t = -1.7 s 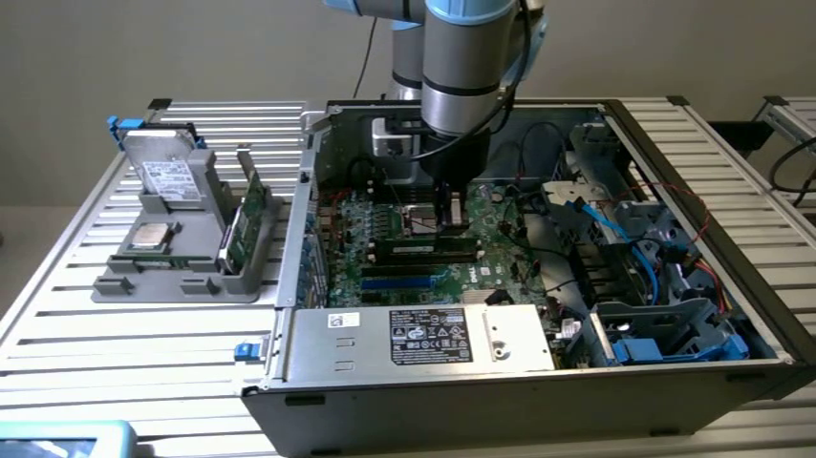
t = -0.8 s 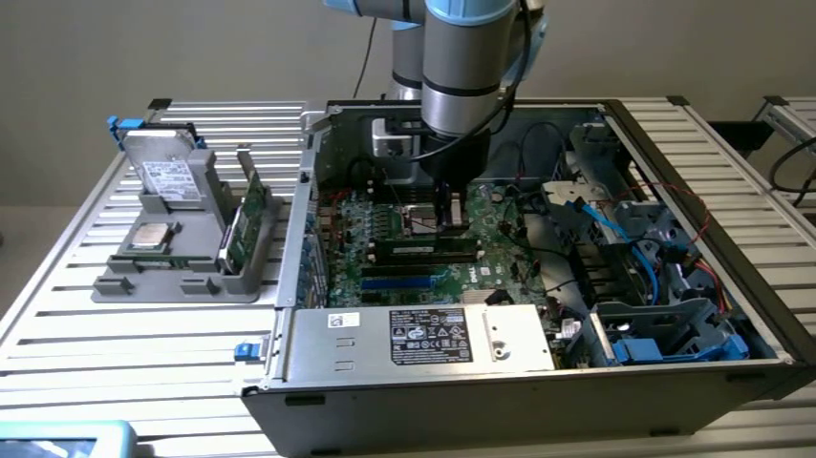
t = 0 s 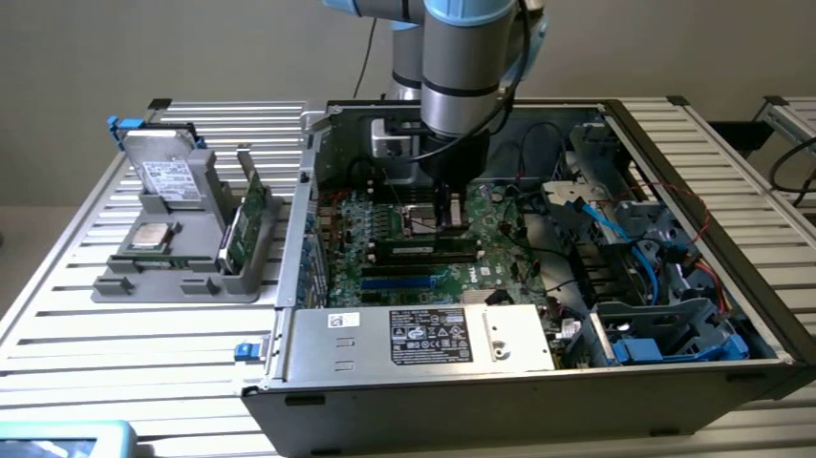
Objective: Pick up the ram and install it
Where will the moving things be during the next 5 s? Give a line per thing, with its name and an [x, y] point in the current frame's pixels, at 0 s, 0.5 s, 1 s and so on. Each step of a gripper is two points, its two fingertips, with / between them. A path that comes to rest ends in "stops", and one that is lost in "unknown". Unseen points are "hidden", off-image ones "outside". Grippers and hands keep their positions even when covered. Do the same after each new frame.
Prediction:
gripper: [442, 244]/[443, 246] [442, 245]/[442, 246] [442, 245]/[442, 247] [442, 246]/[442, 247] [442, 244]/[443, 249] [442, 241]/[444, 250] [446, 238]/[447, 247] [452, 235]/[453, 244] stops

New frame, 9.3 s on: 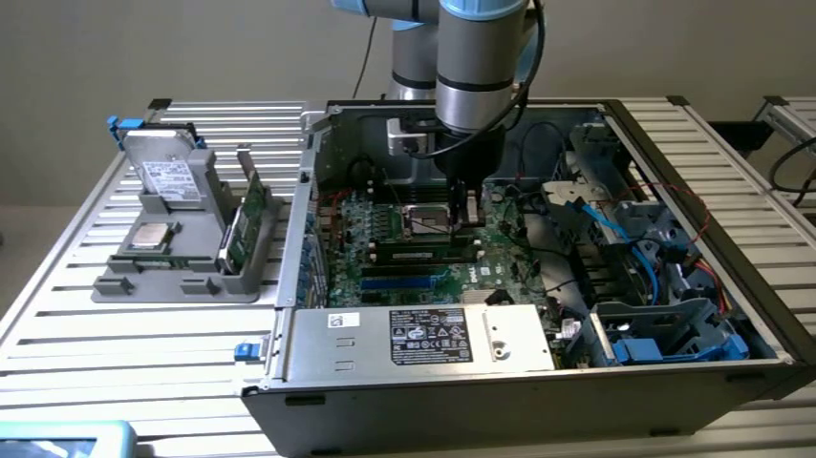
gripper: [458, 245]/[458, 245] [458, 246]/[458, 246] [458, 246]/[458, 247] [458, 247]/[458, 247] [457, 247]/[457, 247] [450, 243]/[450, 243] [438, 243]/[438, 244] [422, 244]/[422, 244] stops

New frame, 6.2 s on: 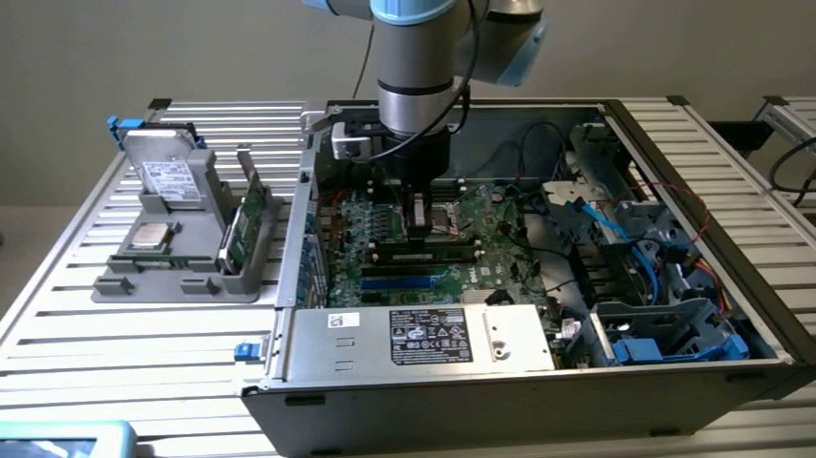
gripper: [416, 248]/[416, 248] [416, 248]/[416, 248] [418, 242]/[418, 242] [428, 240]/[428, 240] stops

